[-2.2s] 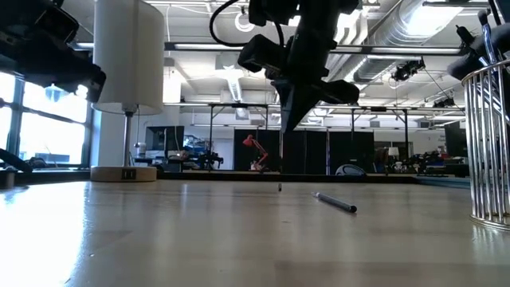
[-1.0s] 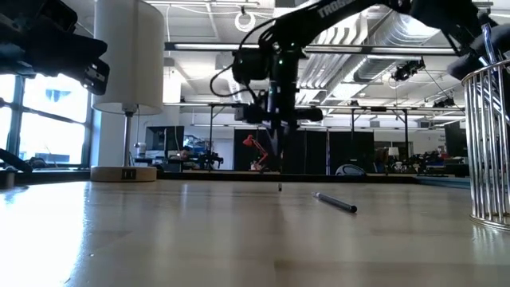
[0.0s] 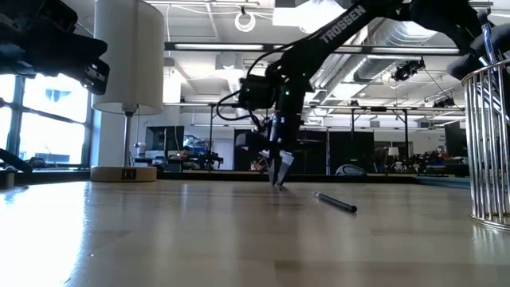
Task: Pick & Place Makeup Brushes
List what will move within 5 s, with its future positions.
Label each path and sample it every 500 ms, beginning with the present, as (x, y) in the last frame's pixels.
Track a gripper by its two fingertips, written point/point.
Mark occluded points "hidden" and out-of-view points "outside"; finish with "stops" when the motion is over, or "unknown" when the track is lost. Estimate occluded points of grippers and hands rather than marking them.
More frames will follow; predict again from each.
thin black makeup brush: (280, 187) (282, 145) (284, 102) (329, 60) (426, 36) (484, 35) (497, 100) (499, 132) stops
robot's right gripper: (277, 193)/(284, 192) (269, 200)/(269, 200) (251, 127)/(251, 127) (288, 41)/(288, 41) outside outside outside outside outside (248, 55)/(260, 64) (296, 165)/(314, 164)

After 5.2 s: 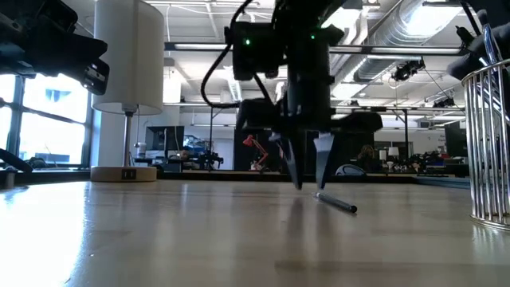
dark gray makeup brush: (335, 203) (327, 187) (313, 161) (300, 135) hidden hidden hidden hidden hidden hidden hidden
metal wire brush holder: (498, 145) (498, 145) (498, 145) (498, 145) (498, 145) (498, 145) (500, 144) (504, 142) (508, 140) stops
robot's right gripper: (305, 183)/(324, 183) (307, 197)/(322, 197) (308, 199)/(308, 199) (275, 143)/(276, 143) (303, 7)/(303, 7) outside outside outside outside (371, 44)/(370, 44) (384, 84)/(384, 84)

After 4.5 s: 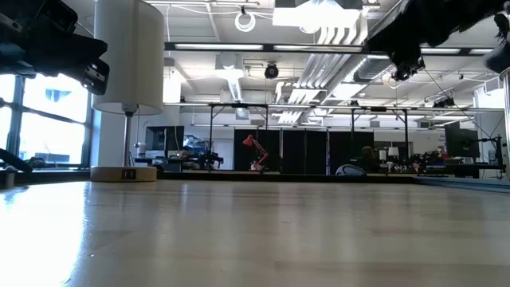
robot's right gripper: (371, 44)/(370, 44) (384, 84)/(384, 84) (423, 87)/(423, 87) (425, 74)/(425, 74) (423, 78)/(423, 78) (422, 97)/(422, 97) (409, 104)/(408, 104) stops

